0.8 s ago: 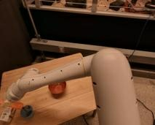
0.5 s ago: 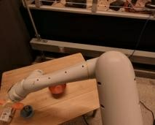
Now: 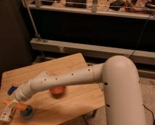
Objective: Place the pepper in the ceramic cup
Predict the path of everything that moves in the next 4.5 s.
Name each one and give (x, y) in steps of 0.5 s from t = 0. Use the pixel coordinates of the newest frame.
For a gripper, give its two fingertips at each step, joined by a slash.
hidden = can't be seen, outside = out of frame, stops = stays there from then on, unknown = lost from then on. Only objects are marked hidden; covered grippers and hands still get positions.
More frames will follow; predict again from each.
orange pepper: (15, 105) (17, 105) (19, 106) (21, 107) (21, 109) (21, 111) (22, 111) stops
robot's right gripper: (6, 102)/(7, 101) (10, 101)/(10, 100) (11, 102)/(11, 101) (15, 104)/(15, 102) (14, 113)/(13, 100) (20, 116)/(14, 97) (20, 115)/(13, 97) (17, 110)/(11, 91) (24, 96)/(23, 79) (24, 92)/(26, 74)

